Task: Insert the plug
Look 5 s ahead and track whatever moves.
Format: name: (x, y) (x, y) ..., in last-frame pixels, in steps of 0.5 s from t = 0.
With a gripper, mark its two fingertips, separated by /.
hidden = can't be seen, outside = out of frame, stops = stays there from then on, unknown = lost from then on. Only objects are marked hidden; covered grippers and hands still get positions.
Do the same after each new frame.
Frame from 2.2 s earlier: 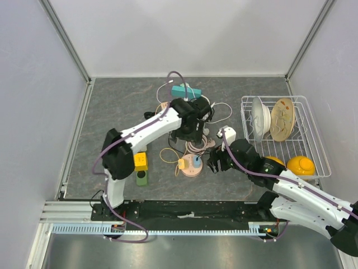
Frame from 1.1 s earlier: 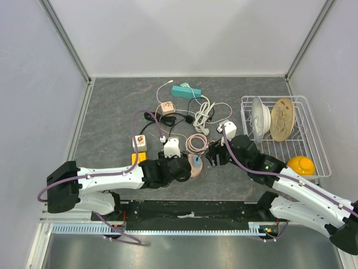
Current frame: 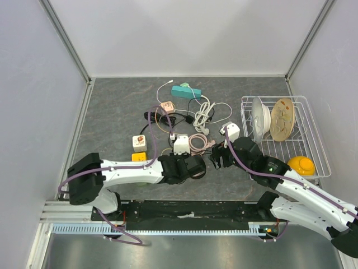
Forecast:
round pink socket hub: (191, 166) (191, 166) (191, 166) (191, 166) (191, 166) (191, 166) (191, 166) (190, 166) (189, 165) (186, 163) (165, 152)
small yellow plug: hidden hidden hidden hidden hidden hidden hidden hidden (184, 161) (181, 159) (160, 146)
robot's left gripper: (183, 163)/(188, 162) (185, 162)/(190, 162) (183, 161)/(188, 162) (183, 161)/(189, 161) (183, 163)/(189, 163) (183, 165)/(188, 165) (183, 165)/(188, 165) (173, 162)/(188, 162) (163, 145)/(181, 142) (134, 138)/(154, 133) (122, 142)/(141, 136)
robot's right gripper: (209, 156)/(222, 149) (212, 154)/(225, 148) (212, 155)/(225, 148) (212, 154)/(225, 148) (215, 156)/(228, 150) (215, 157)/(228, 150) (215, 155)/(228, 150) (210, 158)/(223, 151) (204, 164)/(215, 157) (198, 175)/(207, 169) (153, 165)/(160, 155)

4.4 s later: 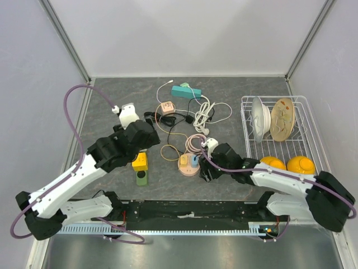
round pink socket hub: (189, 165) (168, 154) (155, 147) stops
small yellow plug: (184, 161) (163, 148) (151, 138) (151, 138) (151, 138) hidden hidden hidden (151, 138) stops
small blue plug: (194, 161) hidden hidden (155, 147) stops
coiled pink cord: (197, 143) hidden (178, 146) stops
teal power strip: (186, 92) (186, 92) (186, 92) (186, 92) (190, 97) (202, 109) (212, 127) (215, 135) (215, 136) (215, 136) (197, 135)
bundled white cord: (202, 117) (202, 117) (202, 117) (203, 117) (207, 124) (216, 142) (220, 172) (217, 184) (217, 183) (217, 183) (216, 179)
small green charger: (185, 86) (185, 86) (185, 86) (185, 86) (184, 87) (184, 90) stops
robot's left gripper: (136, 138)/(155, 132) (123, 142)/(142, 136) (122, 141)/(141, 136) (125, 138)/(145, 135) (129, 138)/(149, 135) (136, 137)/(155, 134) (148, 134)/(167, 132) (150, 130)/(168, 129) (149, 126)/(167, 124) (148, 127)/(166, 125) (145, 126)/(163, 125)
robot's right gripper: (199, 175)/(208, 168) (158, 166)/(165, 157) (159, 156)/(168, 144) (193, 102)/(204, 99) (202, 110)/(203, 109) (211, 99)/(211, 99) (212, 167)/(212, 167) (203, 166)/(212, 163) (210, 135)/(225, 135) (208, 144)/(221, 148) (203, 142)/(205, 142)

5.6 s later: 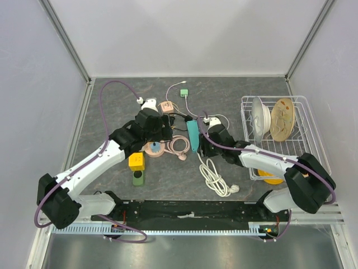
teal power strip: (194, 135) (194, 135) (194, 134) (195, 134) (195, 129) (195, 122) (198, 114) (201, 134) (202, 147) (203, 151) (203, 152)
bundled white cord: (215, 179) (215, 179) (214, 178) (213, 176) (209, 173) (203, 169) hidden hidden (177, 146) stops
robot's left gripper: (154, 132)/(171, 131) (150, 131)/(167, 129) (160, 134)/(176, 129) (179, 141)/(192, 133) (190, 144)/(199, 139) (189, 135)/(194, 134) (183, 117)/(189, 120) (189, 148)/(193, 152) (193, 154)/(197, 158) (193, 158)/(197, 162) (187, 160)/(201, 174)
robot's right gripper: (198, 150)/(206, 148) (197, 158)/(201, 156) (196, 148)/(196, 148) (196, 149)/(196, 149) (195, 149)/(195, 149) (192, 149)/(201, 147) (204, 132)/(219, 134) (214, 129)/(227, 138) (211, 134)/(223, 145) (211, 140)/(215, 144) (208, 147)/(211, 150)

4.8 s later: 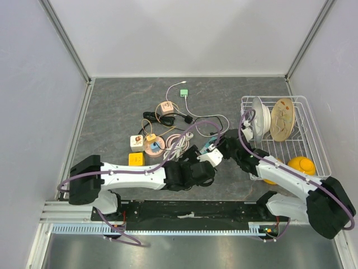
teal power strip: (204, 150) (200, 155) (202, 159) stops
pink cube plug adapter: (167, 108) (167, 108) (167, 108) (167, 108) (167, 108) (167, 108) (167, 108) (167, 109) (166, 109) (162, 93) hidden
robot's left gripper: (188, 156)/(201, 170) (179, 161)/(193, 171) (181, 164)/(194, 171) (178, 146)/(193, 150) (161, 110)/(176, 108) (158, 103)/(169, 100) (156, 97)/(168, 94) (162, 112)/(175, 110) (162, 110)/(173, 108) (158, 97)/(169, 96) (154, 81)/(168, 81)
robot's right gripper: (211, 142)/(215, 146) (200, 148)/(203, 151) (201, 151)/(211, 156) (208, 156)/(223, 160) (213, 150)/(230, 150) (215, 154)/(232, 154) (216, 156)/(233, 155) (216, 156)/(233, 155) (217, 157)/(233, 157) (217, 156)/(234, 156) (212, 144)/(228, 143)

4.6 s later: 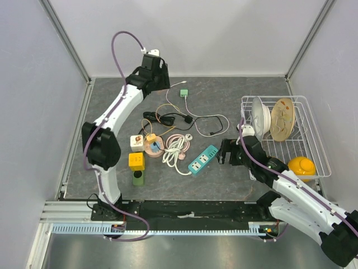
pink cube plug adapter: (161, 87) hidden hidden hidden hidden hidden hidden hidden hidden hidden (181, 138)
robot's left gripper: (155, 86)/(168, 84) (159, 92)/(173, 94) (171, 127)/(185, 132) (167, 133)/(181, 138) (171, 133)/(183, 141) (178, 132)/(189, 140) (178, 126)/(189, 135) (179, 130)/(189, 137) (178, 136)/(188, 143) (176, 131)/(187, 133) (180, 133)/(191, 131)
robot's right gripper: (217, 154)/(234, 154) (208, 138)/(224, 137) (198, 132)/(212, 128) (194, 130)/(208, 127) (187, 127)/(199, 126) (183, 124)/(193, 127) (184, 124)/(191, 128) (188, 125)/(188, 125) (191, 129)/(195, 130) (195, 139)/(204, 135) (185, 145)/(196, 138)

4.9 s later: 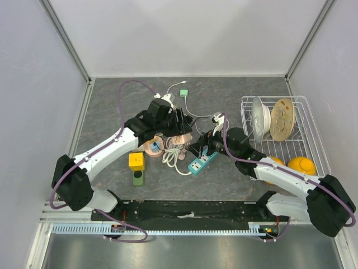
pink cube plug adapter: (181, 138) (181, 138) (180, 138) (182, 138) (189, 136) (187, 136) (187, 137) (186, 139) (181, 138) (184, 138) (187, 136)
robot's left gripper: (180, 132)/(191, 130) (180, 133)/(190, 130) (181, 134)/(191, 130) (179, 133)/(190, 130) (161, 117)/(178, 123) (175, 134)/(183, 153) (185, 132)/(193, 150) (186, 136)/(194, 146) (173, 137)/(184, 139) (179, 139)/(188, 132) (183, 139)/(190, 129)
robot's right gripper: (186, 147)/(197, 140) (178, 143)/(187, 137) (177, 138)/(186, 134) (178, 139)/(187, 135) (189, 139)/(198, 138) (186, 139)/(194, 138) (185, 143)/(193, 142) (185, 140)/(194, 140) (193, 122)/(204, 120) (186, 144)/(197, 139) (184, 137)/(196, 133)

